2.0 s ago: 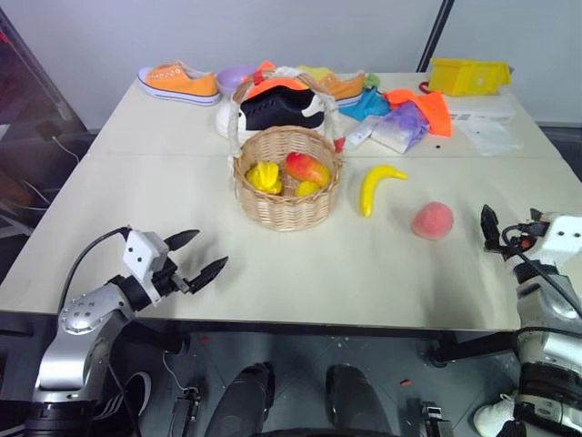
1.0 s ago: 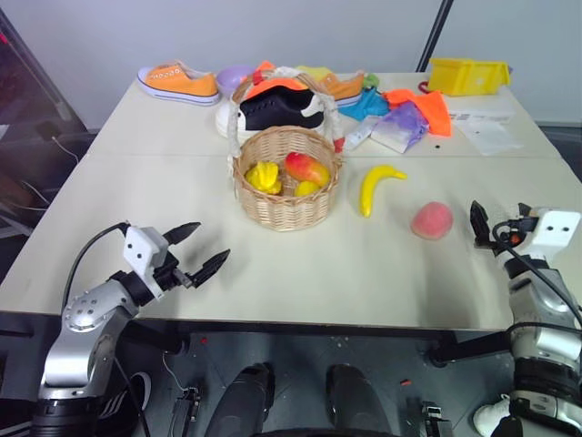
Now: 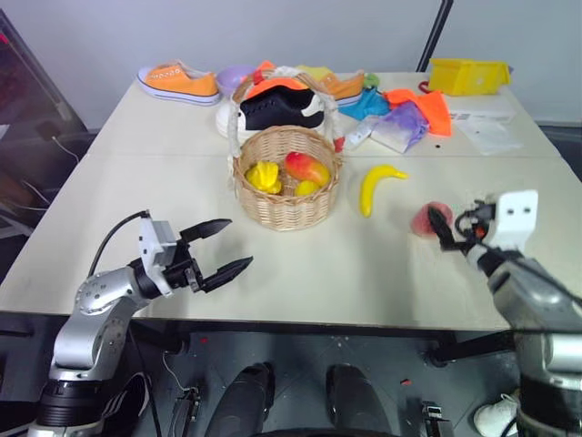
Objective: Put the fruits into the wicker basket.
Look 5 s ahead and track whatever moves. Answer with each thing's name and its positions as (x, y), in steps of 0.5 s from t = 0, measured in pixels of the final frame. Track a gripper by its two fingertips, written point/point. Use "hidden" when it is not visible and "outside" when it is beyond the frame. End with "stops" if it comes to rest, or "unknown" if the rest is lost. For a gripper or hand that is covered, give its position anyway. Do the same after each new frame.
pink peach: (433, 221) (433, 221) (433, 221) (415, 210) (325, 167) (277, 158) (295, 181) stops
left gripper: (232, 220)/(254, 257) (232, 223)/(255, 259) (234, 226)/(256, 261) (226, 221)/(250, 256) (197, 205)/(228, 234) (202, 206)/(233, 236) (206, 209)/(236, 241) (216, 208)/(242, 242) (232, 225)/(255, 265) stops
right gripper: (428, 205)/(476, 199) (418, 210)/(457, 190) (411, 217)/(446, 197) (395, 208)/(423, 191) (304, 172)/(333, 152) (266, 169)/(295, 145) (320, 200)/(349, 172) (352, 219)/(389, 204) (345, 199)/(379, 187) (359, 196)/(384, 187) (369, 196)/(386, 190)

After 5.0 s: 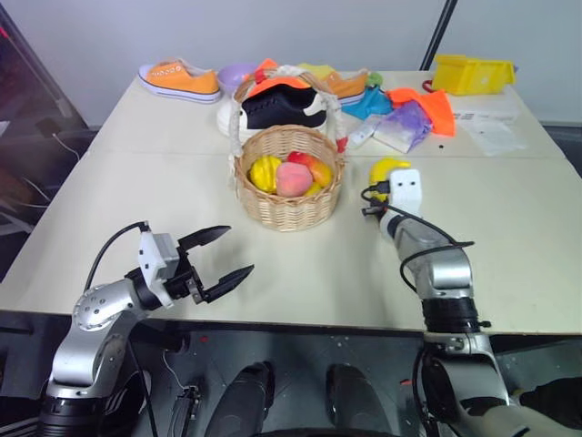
pink peach: (292, 180) (292, 180) (292, 180) (292, 180) (292, 180) (292, 180) (292, 180) (289, 178) (324, 174) (430, 175) (509, 192)
yellow banana: (382, 179) (383, 175) (309, 171) (272, 155) (267, 161) (257, 169) (257, 169) (255, 167) (292, 160) (400, 159) (485, 166)
wicker basket: (287, 169) (287, 169) (287, 169) (287, 169) (287, 169) (287, 169) (287, 169) (286, 168) (325, 166) (438, 169) (508, 187)
red and yellow mango: (307, 169) (307, 169) (307, 169) (307, 169) (307, 169) (307, 169) (307, 169) (307, 170) (349, 172) (459, 177) (533, 203)
yellow ridged fruit: (266, 174) (266, 174) (266, 174) (266, 174) (266, 174) (266, 174) (266, 174) (264, 172) (304, 167) (414, 167) (493, 180)
yellow lemon: (307, 190) (307, 190) (307, 190) hidden hidden (307, 190) (307, 190) (304, 190) (337, 192) (441, 197) hidden
left gripper: (231, 227)/(255, 265) (229, 224)/(252, 261) (222, 221)/(247, 257) (220, 220)/(246, 255) (221, 219)/(248, 254) (217, 219)/(245, 253) (197, 202)/(229, 233) (194, 206)/(226, 236) (207, 204)/(238, 235) (234, 195)/(259, 230) (270, 190)/(288, 228)
right gripper: (369, 196)/(386, 190) (376, 201)/(396, 199) (317, 202)/(335, 192) (290, 184)/(308, 167) (297, 180)/(315, 160) (327, 204)/(347, 183) (336, 158)/(365, 143) (317, 145)/(344, 134) (373, 144)/(389, 143) (499, 153)/(519, 155) (566, 188)/(574, 185)

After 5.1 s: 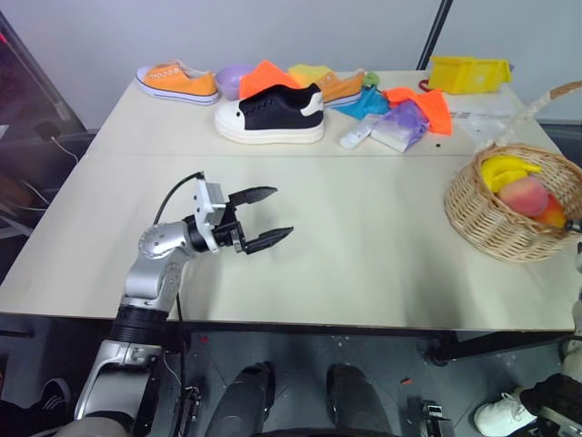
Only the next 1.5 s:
left gripper: (277, 189)/(294, 228) (275, 198)/(290, 235) (219, 193)/(246, 220) (180, 189)/(215, 210)
right gripper: (577, 197)/(580, 192) (576, 185)/(580, 188) (434, 215)/(453, 197) (330, 229)/(357, 198)

